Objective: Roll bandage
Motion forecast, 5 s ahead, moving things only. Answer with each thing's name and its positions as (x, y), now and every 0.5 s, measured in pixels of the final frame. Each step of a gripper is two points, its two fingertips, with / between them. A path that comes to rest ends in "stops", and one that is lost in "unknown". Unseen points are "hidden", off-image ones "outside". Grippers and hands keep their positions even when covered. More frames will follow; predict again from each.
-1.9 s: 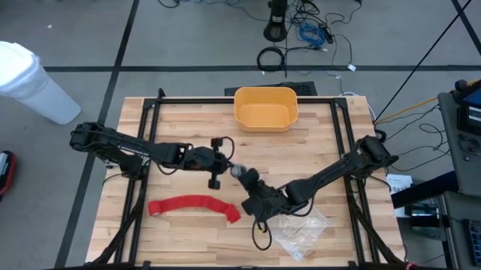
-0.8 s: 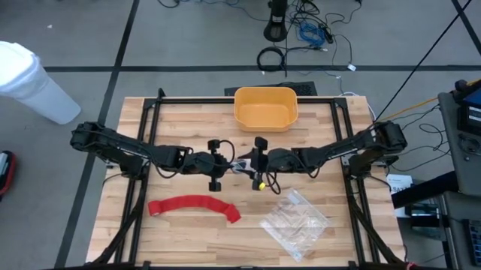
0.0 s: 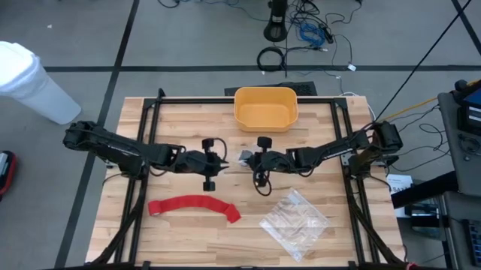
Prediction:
gray rolled bandage: (246, 158) (240, 166) (238, 170) (238, 173) (238, 174) (237, 172) (236, 169) (232, 168) (227, 168) (224, 168) (223, 168)
clear zip bag: (245, 160) (240, 167) (239, 170) (239, 174) (239, 174) (239, 170) (238, 167) (235, 167) (232, 169) stops
robot's left gripper: (229, 163)/(229, 167) (232, 166)/(232, 170) (233, 173)/(233, 173) (231, 174)/(231, 174) (231, 174)/(231, 174) (231, 174)/(231, 174) (232, 170)/(232, 170) (228, 165)/(228, 165) (225, 163)/(225, 163) (219, 163)/(219, 163) (217, 164)/(217, 164)
robot's right gripper: (245, 161)/(245, 161) (238, 170)/(238, 170) (239, 170)/(239, 170) (237, 174)/(238, 168) (232, 178)/(232, 171) (232, 173)/(232, 173) (238, 174)/(238, 174) (246, 170)/(246, 170) (248, 172)/(248, 172) (252, 171)/(252, 171) (247, 172)/(249, 164)

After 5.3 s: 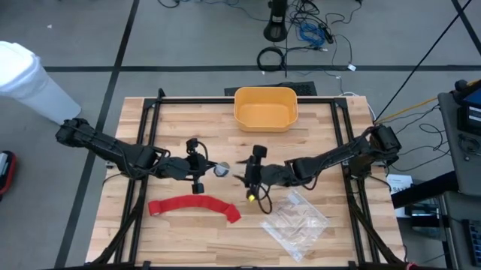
gray rolled bandage: (222, 169) (222, 167) (225, 164) (237, 149) (249, 135) (262, 120) (260, 110) (255, 113) (256, 109) (259, 103) (259, 103)
clear zip bag: (228, 170) (228, 168) (225, 166) (236, 149) (247, 133) (258, 116) (259, 107) (259, 104) (262, 102) (265, 99) (266, 98)
robot's left gripper: (217, 164)/(217, 164) (218, 164)/(218, 164) (213, 164)/(213, 165) (209, 158)/(210, 162) (209, 158)/(210, 162) (209, 159)/(210, 162) (210, 158)/(211, 161) (210, 155)/(211, 159) (210, 155)/(211, 159) (210, 152)/(211, 155) (210, 151)/(211, 154)
robot's right gripper: (234, 176)/(236, 164) (231, 176)/(232, 167) (237, 165)/(237, 165) (245, 151)/(245, 151) (260, 130)/(260, 130) (264, 111)/(264, 111) (265, 96)/(265, 96) (261, 104)/(261, 104) (265, 92)/(266, 88) (268, 81)/(274, 73) (258, 100)/(264, 91)

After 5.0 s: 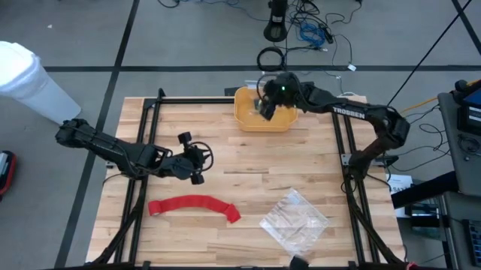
robot's left gripper: (210, 151)/(211, 154) (200, 150)/(201, 154) (184, 177)/(184, 178) (171, 201)/(171, 201) (163, 214)/(163, 214) (170, 230)/(170, 231) (190, 239)/(191, 239) (184, 222)/(184, 223) (164, 228)/(165, 228) (154, 216)/(161, 226) (150, 209)/(156, 219)
robot's right gripper: (258, 100)/(264, 91) (247, 157)/(248, 147) (249, 171)/(249, 161) (255, 172)/(256, 162) (254, 172)/(254, 162) (251, 171)/(251, 161) (250, 180)/(251, 171) (245, 183)/(246, 173) stops

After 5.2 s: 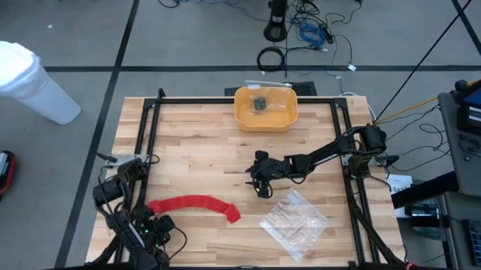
red bandage: (195, 205) (196, 205) (199, 205) (211, 206) (218, 199) (220, 190) (228, 190) (238, 191) (238, 189) (234, 188) (236, 182)
robot's left gripper: (149, 208)/(155, 217) (148, 204)/(154, 210) (154, 205)/(155, 206) (187, 199)/(188, 200) (205, 182)/(206, 182) (202, 158)/(203, 159) (230, 176)/(230, 177) (246, 167)/(246, 168) (239, 164)/(239, 164) (236, 160)/(236, 161) (237, 151)/(237, 152)
robot's right gripper: (245, 182)/(245, 172) (245, 182)/(245, 172) (245, 184)/(245, 174) (254, 201)/(251, 192) (267, 219)/(263, 211) (262, 211)/(259, 203) (258, 191)/(258, 183) (272, 173)/(274, 168) (270, 174)/(272, 169) (265, 174)/(268, 170) (249, 168)/(250, 163)

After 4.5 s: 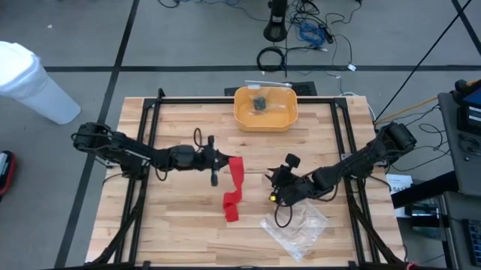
red bandage: (234, 188) (236, 182) (232, 179) (228, 176) (229, 178) (229, 180) (230, 181) (231, 174) (236, 165) (244, 163) (245, 166)
robot's left gripper: (236, 160)/(236, 161) (237, 151)/(237, 152) (224, 143)/(224, 144) (224, 147)/(224, 148) (228, 152)/(228, 153) (229, 158)/(229, 159) (229, 155)/(229, 156) (228, 169)/(228, 170) (234, 174)/(234, 175) (243, 176)/(243, 177) (244, 167)/(243, 168)
robot's right gripper: (265, 174)/(268, 170) (249, 168)/(250, 163) (239, 172)/(239, 167) (230, 178)/(230, 169) (234, 183)/(235, 175) (232, 179)/(233, 171) (232, 178)/(232, 178) (233, 156)/(233, 156) (243, 137)/(243, 137) (248, 140)/(248, 140) (252, 166)/(252, 166)

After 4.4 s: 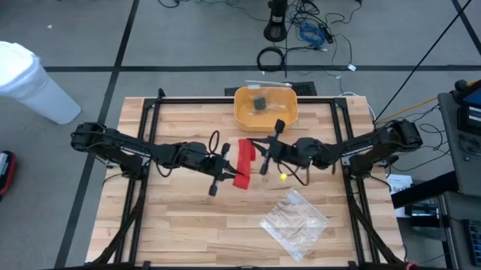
red bandage: (244, 163) (245, 166) (245, 169) (244, 172) (240, 177) (238, 182) (238, 183) (238, 183) (239, 185) (238, 188) (235, 188)
robot's left gripper: (243, 177)/(243, 178) (243, 169)/(243, 169) (243, 160)/(243, 160) (241, 159)/(241, 160) (239, 159)/(239, 160) (237, 168)/(237, 169) (237, 170)/(237, 170) (236, 164)/(236, 164) (235, 161)/(235, 161) stops
robot's right gripper: (246, 138)/(246, 138) (251, 161)/(251, 161) (249, 179)/(249, 179) (249, 187)/(248, 182) (254, 180)/(259, 168) (249, 188)/(249, 176) (232, 189)/(232, 178) (235, 189)/(235, 189) (247, 186)/(247, 186) (239, 200)/(239, 200) (233, 212)/(233, 212)

